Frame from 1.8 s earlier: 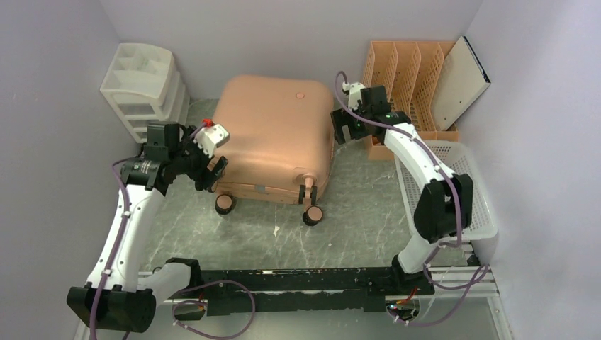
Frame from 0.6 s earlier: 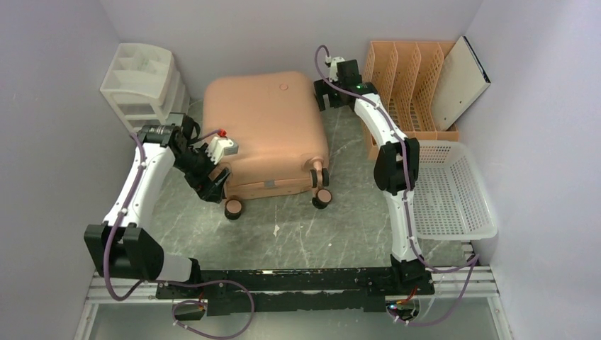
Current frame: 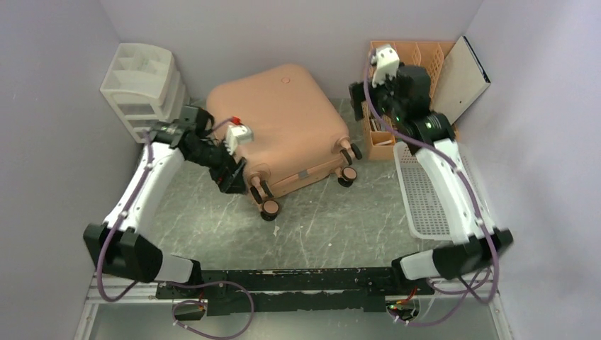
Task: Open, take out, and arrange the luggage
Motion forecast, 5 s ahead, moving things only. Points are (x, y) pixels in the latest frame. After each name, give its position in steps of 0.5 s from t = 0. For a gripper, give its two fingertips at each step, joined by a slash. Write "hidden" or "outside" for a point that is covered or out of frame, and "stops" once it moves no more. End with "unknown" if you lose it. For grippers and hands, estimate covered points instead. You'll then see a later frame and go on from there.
robot's left gripper: (240, 174)/(249, 192) (224, 187)/(231, 204) (228, 187)/(230, 197) (232, 185)/(233, 194) (231, 179)/(233, 187) (233, 181)/(235, 187) (235, 185)/(235, 185) (233, 186)/(233, 186) (238, 194)/(238, 194) (248, 209)/(248, 209) (223, 186)/(227, 200)
robot's right gripper: (351, 102)/(380, 89) (348, 161)/(371, 143) (350, 174)/(372, 157) (352, 173)/(373, 155) (351, 173)/(372, 156) (351, 174)/(372, 156) (351, 174)/(372, 156) (351, 175)/(372, 157) (346, 178)/(365, 161) (338, 177)/(357, 163) (341, 172)/(362, 156)

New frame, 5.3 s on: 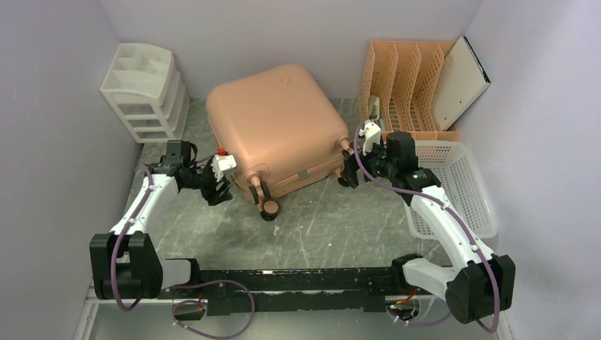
robot's left gripper: (227, 181)/(233, 198) (233, 180)/(240, 194) (236, 189)/(236, 189) (234, 185)/(240, 194) (238, 189)/(238, 190) (245, 197)/(245, 197) (253, 216)/(253, 216) (242, 183)/(245, 196) (213, 153)/(228, 171) (196, 161)/(216, 177) (191, 163)/(211, 177)
robot's right gripper: (342, 173)/(362, 158) (342, 174)/(362, 159) (342, 173)/(362, 159) (340, 173)/(361, 159) (341, 172)/(362, 158) (339, 165)/(360, 153) (332, 154)/(352, 142) (334, 145)/(356, 131) (295, 165)/(312, 141) (254, 189)/(272, 164) (250, 195)/(268, 176)

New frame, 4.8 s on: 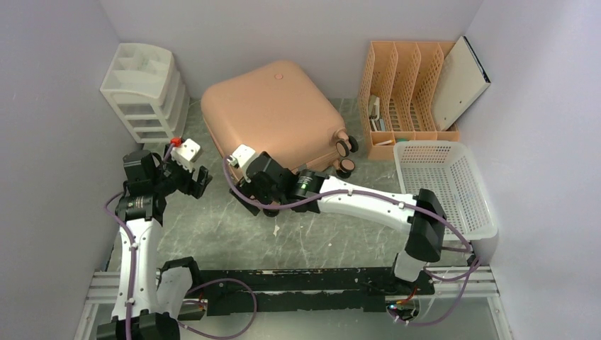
peach hard-shell suitcase: (273, 131) (273, 131) (276, 131) (272, 137) (269, 143) (265, 141) (254, 129) (254, 129) (254, 129) (254, 129) (256, 123)
robot's right gripper: (247, 199)/(266, 177) (255, 189)/(267, 179) (280, 198)/(288, 184) (305, 225)/(310, 195) (336, 156)/(358, 135) (342, 132)/(365, 116) (326, 98)/(349, 87) (348, 148)/(371, 123) (314, 217)/(320, 190) (293, 209)/(305, 186) (306, 164)/(321, 152)

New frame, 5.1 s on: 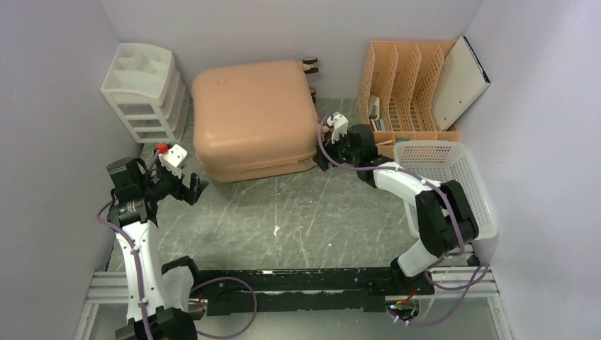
robot's right gripper: (312, 158)/(328, 147) (306, 170)/(316, 163) (308, 166)/(314, 162) (303, 166)/(307, 165) (306, 162)/(316, 160) (304, 163)/(313, 161) (310, 168)/(321, 163) (309, 166)/(318, 162) (298, 169)/(304, 166) (303, 163)/(306, 161) (305, 164)/(308, 162)

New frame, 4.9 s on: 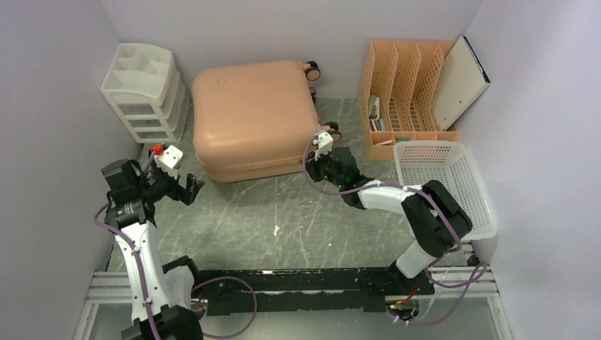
robot's left gripper: (180, 165)/(203, 181) (180, 165)/(203, 182) (180, 166)/(203, 183) (180, 167)/(203, 183) (180, 167)/(203, 184) (180, 167)/(203, 184) (180, 168)/(203, 184) (178, 161)/(201, 177) (251, 110)/(269, 133) (327, 113)/(337, 136) (331, 122)/(342, 145)
robot's right gripper: (304, 163)/(306, 162) (313, 162)/(319, 159) (309, 164)/(315, 161) (304, 166)/(310, 163) (305, 166)/(309, 164) (305, 166)/(309, 164) (307, 163)/(308, 163) (320, 159)/(321, 159) (331, 148)/(331, 148) (340, 153)/(345, 151) (342, 151)/(347, 149)

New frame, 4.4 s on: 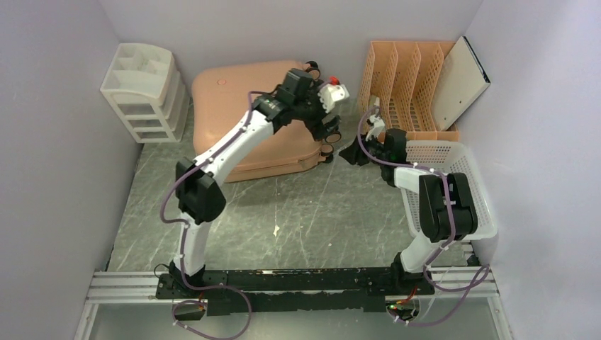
robot's left gripper: (323, 109)/(333, 133) (331, 123)/(342, 145) (330, 123)/(337, 142) (331, 130)/(334, 143) (323, 149)/(324, 162) stops
robot's right gripper: (339, 153)/(344, 151) (342, 151)/(347, 148) (346, 149)/(351, 146) (344, 153)/(349, 149) (320, 175)/(323, 170) (309, 182)/(310, 176) (301, 180)/(304, 174) (303, 178)/(307, 172) (308, 174)/(312, 168) (302, 179)/(305, 173) (301, 177)/(301, 176)

